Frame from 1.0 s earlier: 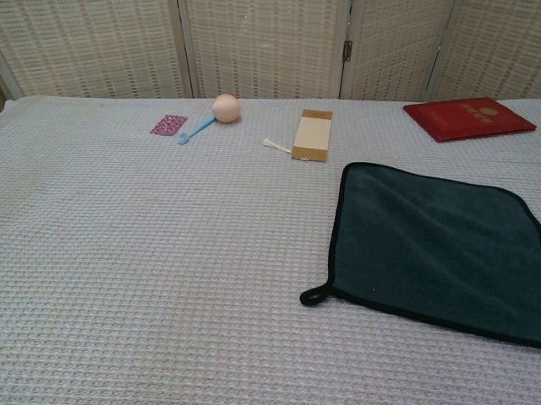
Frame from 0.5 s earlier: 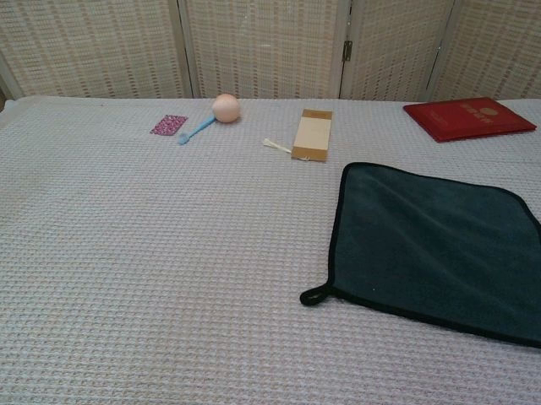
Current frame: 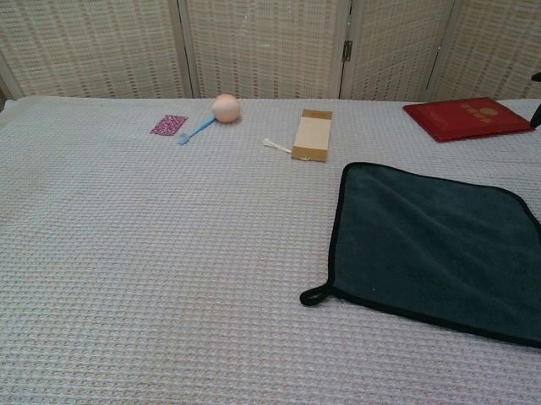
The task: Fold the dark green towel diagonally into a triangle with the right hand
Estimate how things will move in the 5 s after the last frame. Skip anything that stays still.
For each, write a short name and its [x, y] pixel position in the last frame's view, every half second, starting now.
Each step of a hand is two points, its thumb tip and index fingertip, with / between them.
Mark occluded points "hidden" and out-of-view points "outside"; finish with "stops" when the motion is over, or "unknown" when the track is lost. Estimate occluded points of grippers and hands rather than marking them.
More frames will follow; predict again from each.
dark green towel with yellow underside: [446, 249] [446, 249] [446, 249] [446, 249] [446, 249] [446, 249] [447, 249] [447, 250] [450, 254] [463, 264] [475, 272]
five-fingered robot hand: [539, 149]/[533, 127] [448, 148]/[431, 132] [396, 156]/[385, 146] [369, 165]/[358, 156] [359, 168]/[349, 159] [358, 170]/[352, 163] [363, 169]/[360, 164] [375, 167]/[372, 163] [419, 192]/[414, 187] [505, 244]/[498, 239] [539, 293]/[538, 286]

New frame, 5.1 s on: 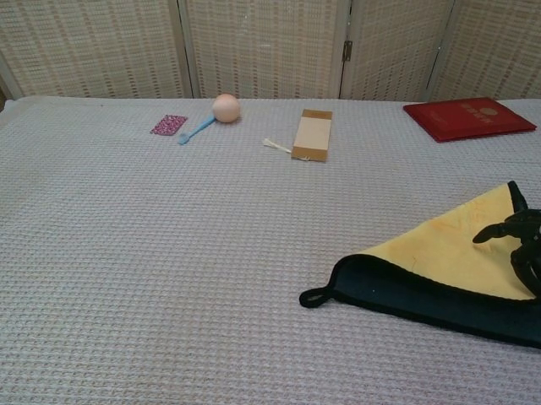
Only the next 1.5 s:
dark green towel with yellow underside: [477, 273] [484, 277] stops
five-fingered robot hand: [539, 302]/[539, 294] [539, 319]/[539, 311] [539, 329]/[539, 321] [539, 284]/[534, 265]

